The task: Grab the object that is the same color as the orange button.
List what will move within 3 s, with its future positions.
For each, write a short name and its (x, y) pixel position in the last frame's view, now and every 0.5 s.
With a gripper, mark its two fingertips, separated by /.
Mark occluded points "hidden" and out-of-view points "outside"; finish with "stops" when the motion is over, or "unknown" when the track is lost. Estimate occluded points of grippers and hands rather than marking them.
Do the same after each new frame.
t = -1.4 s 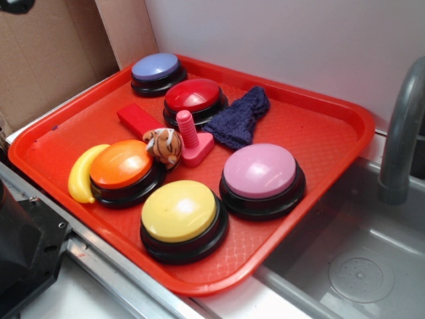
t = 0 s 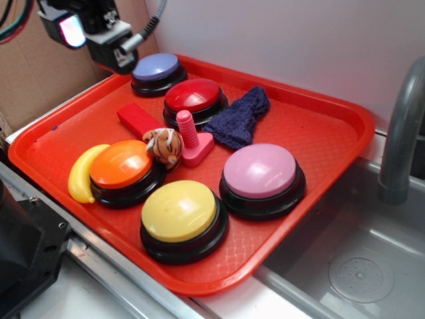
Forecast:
orange tiger plush toy: (164, 148) (164, 148) (164, 148) (164, 148) (165, 150) (166, 143) (152, 109)
robot's right gripper: (88, 51)/(127, 70) (118, 86)/(161, 104) (135, 115)/(179, 133) (151, 134)/(194, 153) (155, 144)/(198, 163) (161, 145)/(189, 156) (146, 107)/(172, 119)

